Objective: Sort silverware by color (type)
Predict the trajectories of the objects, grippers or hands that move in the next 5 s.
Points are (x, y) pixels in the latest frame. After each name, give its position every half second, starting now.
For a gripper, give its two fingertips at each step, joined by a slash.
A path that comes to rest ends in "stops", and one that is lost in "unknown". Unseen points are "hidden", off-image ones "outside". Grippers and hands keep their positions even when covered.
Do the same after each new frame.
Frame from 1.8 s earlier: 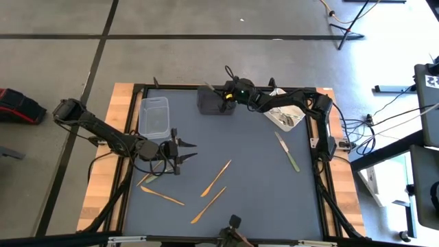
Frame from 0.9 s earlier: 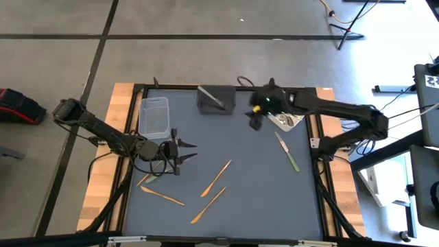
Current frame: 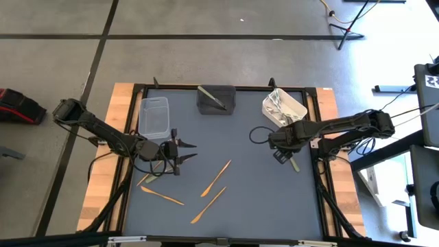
green-handled knife: (287, 152) (287, 152) (288, 152) (282, 150) (266, 140) (245, 116) (233, 94) (226, 87) (219, 90) (219, 95) (215, 97)
robot's right gripper: (287, 153)/(293, 148) (288, 155)/(293, 152) (289, 158)/(292, 156) (291, 159)/(291, 158) (270, 145)/(270, 145) (242, 117)/(242, 116) (234, 95)/(234, 94) (223, 91)/(223, 90) (223, 98)/(224, 97) (223, 102)/(224, 102) (223, 103)/(226, 98)

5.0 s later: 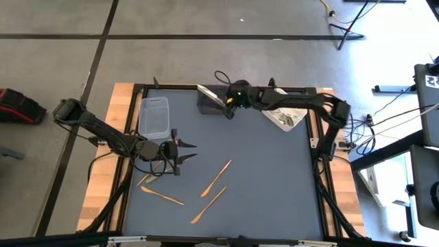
green-handled knife: (167, 171) (167, 171) (167, 171) (167, 171) (168, 169) (169, 169) (175, 164) (189, 151) (202, 138) (211, 128) (215, 114)
robot's left gripper: (197, 147)/(197, 154) (197, 151)/(197, 157) (187, 162)/(186, 168) (157, 167)/(158, 172) (158, 171)/(159, 176) (159, 171)/(160, 176) (161, 172)/(161, 174) (176, 169)/(176, 171) (197, 145)/(197, 148) (206, 129)/(206, 132) (209, 111)/(209, 114)
robot's right gripper: (223, 103)/(226, 98) (219, 147)/(219, 140) (223, 177)/(222, 170) (222, 176)/(221, 169) (222, 176)/(221, 169) (221, 177)/(221, 170) (221, 176)/(221, 169) (223, 177)/(223, 170) (231, 178)/(231, 171) (228, 173)/(228, 166) (227, 170)/(227, 164)

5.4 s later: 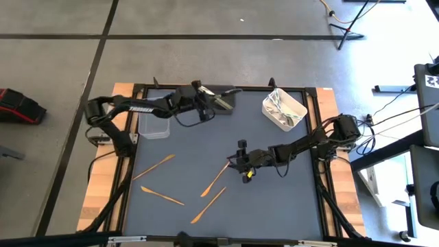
green-handled knife: (221, 95) (217, 95) (217, 95) (218, 100) (219, 104) stops
slim gold knife: (215, 179) (215, 179) (215, 179) (215, 179) (215, 179) (215, 179) (213, 175) (211, 171) (209, 164) (208, 157) (208, 157)
robot's left gripper: (215, 97)/(216, 99) (210, 97)/(211, 99) (208, 96)/(210, 100) (209, 107)/(211, 113) (214, 144)/(215, 150) (213, 157)/(213, 163) (213, 157)/(213, 163) (213, 157)/(213, 163) (214, 154)/(214, 160) (216, 152)/(217, 158) (217, 154)/(218, 159)
robot's right gripper: (228, 165)/(227, 158) (231, 162)/(230, 156) (230, 162)/(229, 156) (230, 162)/(229, 156) (230, 167)/(228, 160) (228, 169)/(226, 163) (223, 172)/(221, 166) (224, 167)/(224, 166) (224, 156)/(224, 155) stops

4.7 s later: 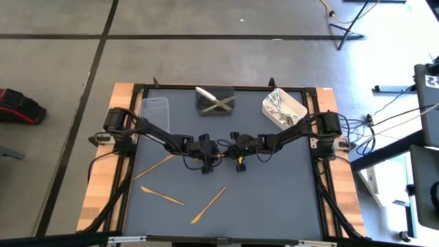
slim gold knife: (208, 157) (208, 157) (201, 146) (193, 133) (181, 119) (159, 107) (155, 108) (156, 113) (157, 116) stops
robot's left gripper: (217, 154)/(218, 160) (217, 155)/(217, 157) (215, 155)/(215, 156) (204, 141)/(204, 142) (181, 118)/(182, 119) (159, 106)/(160, 106) (156, 107)/(157, 107) (154, 110)/(156, 111) (165, 109)/(168, 112) (183, 142)/(184, 146) (158, 164)/(160, 167)
robot's right gripper: (224, 155)/(224, 155) (223, 156)/(223, 154) (227, 157)/(227, 152) (232, 154)/(232, 149) stops

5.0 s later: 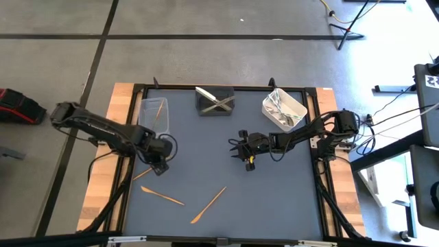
slim gold knife: (154, 167) (154, 166) (154, 166) (152, 166) (163, 162) (174, 139) (158, 114) (156, 113) (160, 117) stops
robot's left gripper: (158, 164)/(160, 167) (151, 165)/(153, 168) (151, 165)/(153, 169) (152, 165)/(152, 166) (165, 161)/(165, 162) (176, 138)/(176, 139) (159, 108)/(160, 109) (155, 115)/(156, 116) (149, 118)/(152, 119) (172, 121)/(174, 125) (194, 154)/(194, 159)

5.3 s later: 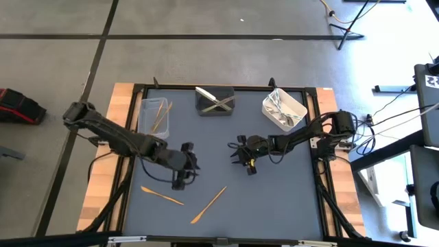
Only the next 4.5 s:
slim gold knife: (162, 196) (162, 196) hidden hidden hidden hidden hidden hidden (154, 120) (154, 121)
robot's left gripper: (200, 169)/(199, 174) (190, 190)/(189, 195) (178, 197)/(178, 202) (172, 197)/(171, 202) (173, 198)/(173, 198) (184, 187)/(184, 189) (178, 131)/(178, 132) (162, 102)/(164, 103) (156, 105)/(157, 106) (153, 110)/(156, 111)
robot's right gripper: (232, 163)/(231, 158) (231, 173)/(230, 168) stops

